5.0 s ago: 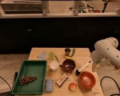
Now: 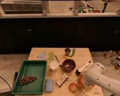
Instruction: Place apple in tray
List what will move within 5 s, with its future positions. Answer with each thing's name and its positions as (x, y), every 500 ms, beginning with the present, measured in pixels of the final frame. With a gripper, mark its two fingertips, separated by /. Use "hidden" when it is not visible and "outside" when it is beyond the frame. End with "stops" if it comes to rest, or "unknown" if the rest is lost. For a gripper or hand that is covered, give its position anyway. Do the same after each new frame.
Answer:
robot's right gripper: (87, 89)/(83, 73) (85, 89)/(81, 74) (84, 89)/(80, 74) (83, 89)/(80, 74) (83, 90)/(78, 75) (83, 92)/(77, 76) (81, 93)/(74, 78) (78, 92)/(71, 78) (77, 92)/(70, 78) (76, 93)/(69, 78) (76, 92)/(69, 79)

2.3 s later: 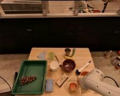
red apple: (73, 87) (73, 87) (73, 87) (73, 87) (73, 87) (73, 87) (72, 86) (71, 85) (70, 84) (69, 82) (68, 81)
robot's right gripper: (83, 91)/(77, 76) (82, 92)/(75, 77) (79, 93)/(72, 78) (77, 92)/(70, 77) (76, 92)/(69, 78) (76, 92)/(69, 79) (74, 89)/(71, 82) (73, 86)/(73, 85) (73, 86)/(73, 85) (74, 85)/(74, 84) (74, 82)/(74, 82)

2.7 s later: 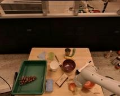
red apple: (73, 87) (72, 86) (71, 84) (70, 83) (69, 82) (68, 81) (67, 79) (66, 78) (65, 77) (64, 76) (63, 74)
robot's right gripper: (76, 92)/(69, 79) (74, 87)/(72, 84) (73, 86)/(73, 85) (74, 86)/(73, 85) (74, 84)/(73, 83) (74, 82)/(73, 81) (73, 79)/(72, 78) (71, 77)/(71, 76) (68, 75)/(68, 74) (65, 74)/(65, 73) (63, 74)/(62, 73)

